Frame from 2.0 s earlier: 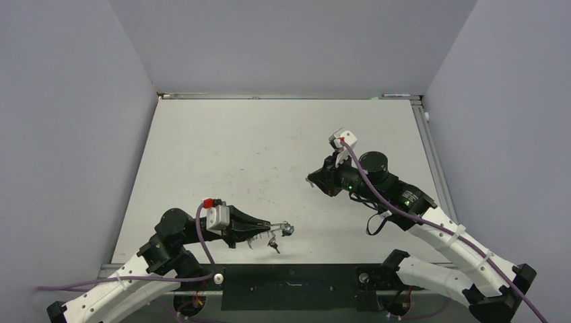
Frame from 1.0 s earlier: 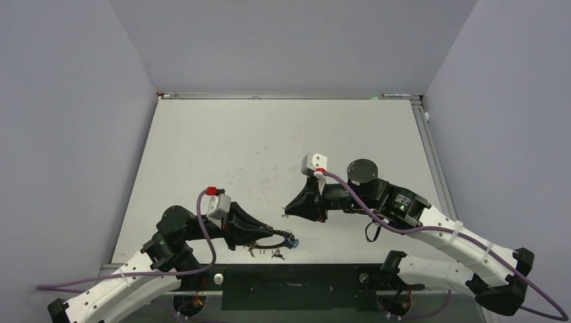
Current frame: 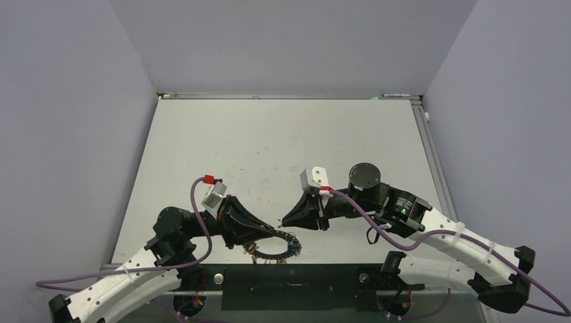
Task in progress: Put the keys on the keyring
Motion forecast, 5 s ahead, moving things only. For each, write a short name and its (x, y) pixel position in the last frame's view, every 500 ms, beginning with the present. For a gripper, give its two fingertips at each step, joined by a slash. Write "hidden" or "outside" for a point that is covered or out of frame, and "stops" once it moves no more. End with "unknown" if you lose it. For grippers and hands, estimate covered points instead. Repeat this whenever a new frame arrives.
small silver key: (279, 224) (278, 229) (277, 232) (275, 233) (274, 233) (272, 233) (269, 233) stops
robot's right gripper: (283, 223)/(283, 223) (282, 231)/(282, 231) (281, 235)/(281, 235) (279, 236)/(279, 236) (278, 238)/(278, 237) (275, 235)/(275, 235) (273, 233)/(273, 233) (272, 237)/(272, 236) (275, 237)/(275, 237) (272, 239)/(272, 238) (269, 238)/(268, 238)

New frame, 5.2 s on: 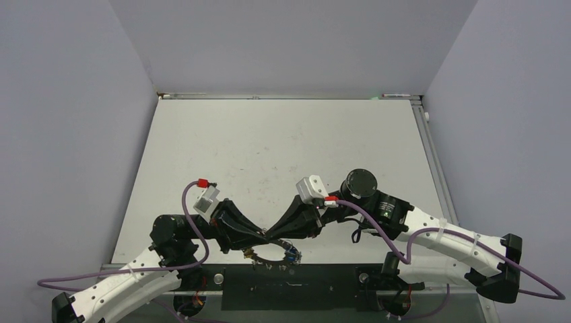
large metal keyring with keys: (271, 252) (267, 248) (254, 241) (236, 227) (224, 217) (222, 216) (222, 215) (223, 215) (222, 215) stops
small silver key: (263, 233) (265, 236) (259, 245) (255, 249) (253, 249) hidden hidden hidden hidden hidden hidden
robot's left gripper: (270, 238)/(270, 238) (267, 237)/(267, 237) (259, 229)/(259, 229) (242, 215)/(242, 215) (223, 203)/(223, 203) (222, 202)/(222, 202) (222, 202)/(222, 202) (223, 202)/(223, 202) (224, 201)/(224, 201) (220, 199)/(220, 199) (220, 199)/(220, 199)
robot's right gripper: (268, 237)/(268, 237) (272, 234)/(271, 233) (276, 207)/(278, 202) (273, 223)/(286, 207) (257, 245)/(268, 235) (245, 249)/(252, 243) (247, 254)/(254, 248) (252, 248)/(252, 248) (262, 241)/(263, 240) (251, 245)/(260, 238) (248, 243)/(255, 238)

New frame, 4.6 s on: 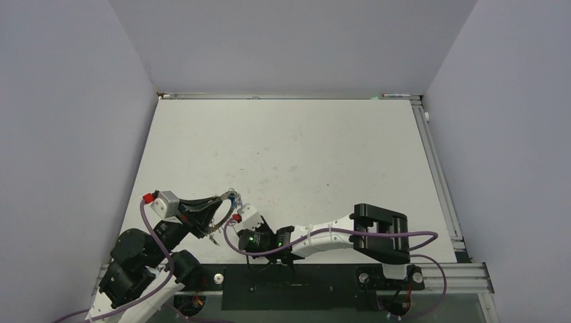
robot's right gripper: (252, 244)/(259, 238) (248, 243)/(255, 238) (245, 241)/(251, 237) (252, 237)/(252, 237) (277, 231)/(285, 225) (281, 234)/(289, 225) (281, 230)/(286, 223) (283, 226)/(283, 226) (275, 214)/(275, 214) (274, 226)/(283, 216) (278, 228)/(286, 222)

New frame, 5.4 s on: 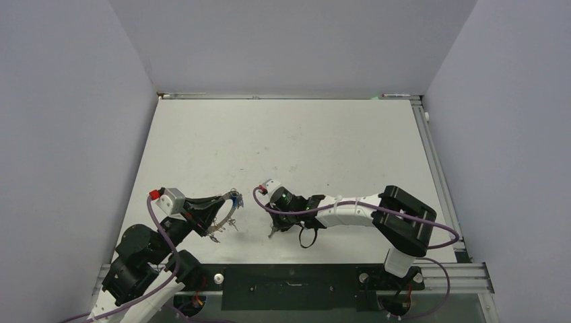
large metal keyring with keys: (220, 213) (224, 215) (227, 217) (242, 226) (254, 238) (259, 246) (260, 249) (259, 251) (258, 252) (257, 253) (255, 255)
small silver key: (273, 232) (275, 224) (277, 216) (279, 211) (271, 214) (262, 226) (255, 233) (250, 234) (245, 233) (241, 233) (240, 235)
robot's left gripper: (223, 198)/(223, 198) (223, 198)/(223, 198) (230, 203)/(230, 203) (243, 214)/(243, 214) (253, 231)/(253, 231) (257, 234)/(257, 234) (251, 236)/(251, 236) (251, 237)/(251, 237) (249, 239)/(249, 239) (249, 239)/(249, 240) (248, 243)/(248, 243)
robot's right gripper: (275, 225)/(276, 224) (277, 221)/(277, 221) (279, 214)/(279, 214) (286, 204)/(286, 204) (274, 211)/(275, 211) (266, 225)/(266, 225) (260, 233)/(260, 233) (253, 234)/(253, 234) (251, 234)/(251, 234) (246, 234)/(246, 234) (244, 236)/(244, 235)

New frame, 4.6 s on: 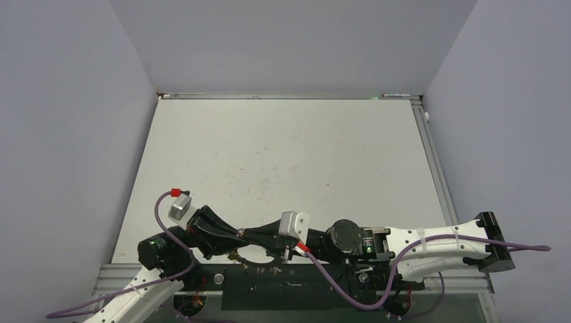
large metal keyring with keys: (256, 253) (254, 256) (254, 257) (254, 257) (254, 258) (254, 258) (254, 258) (256, 255) (256, 252) (254, 249) (254, 241)
small silver key: (240, 233) (240, 236) (240, 237) (242, 238) (243, 241) (241, 240) (241, 240) hidden hidden hidden (236, 222)
robot's right gripper: (244, 234)/(244, 233) (244, 237)/(244, 236) (244, 239)/(244, 238) (245, 239)/(245, 238) (247, 238)/(247, 237) (241, 230)/(241, 230) (232, 231)/(232, 231) (235, 230)/(236, 222) (235, 228)/(238, 209) (235, 230)/(238, 203) (253, 224)/(255, 205)

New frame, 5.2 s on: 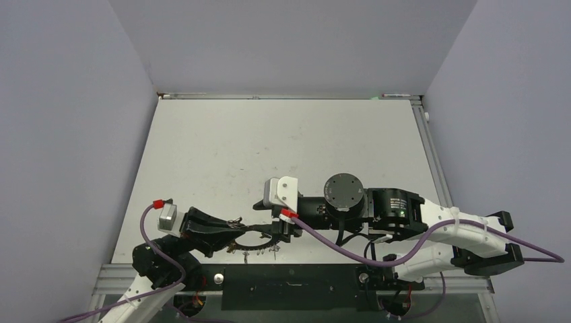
large metal keyring with keys: (254, 237) (253, 237) (252, 236) (252, 235) (252, 231) (254, 227) (261, 227) (262, 232) (263, 239) stops
small silver key: (236, 222) (236, 221) (236, 220) hidden hidden hidden (250, 208) (253, 216) (258, 224) (261, 226) (261, 219)
robot's left gripper: (243, 228)/(243, 228) (246, 225)/(246, 225) (247, 225)/(247, 225) (247, 224)/(247, 224) (249, 221)/(249, 224) (244, 213)/(244, 225) (233, 206)/(238, 228) (237, 211)/(243, 232) (251, 217)/(252, 226) (253, 219)/(254, 227) (258, 226)/(258, 226)
robot's right gripper: (252, 225)/(253, 211) (237, 230)/(238, 224) (238, 225)/(239, 221) (238, 224)/(238, 223) (241, 223)/(241, 223) (247, 221)/(247, 221) (255, 218)/(255, 218) (260, 222)/(260, 222) (262, 225)/(262, 224) stops

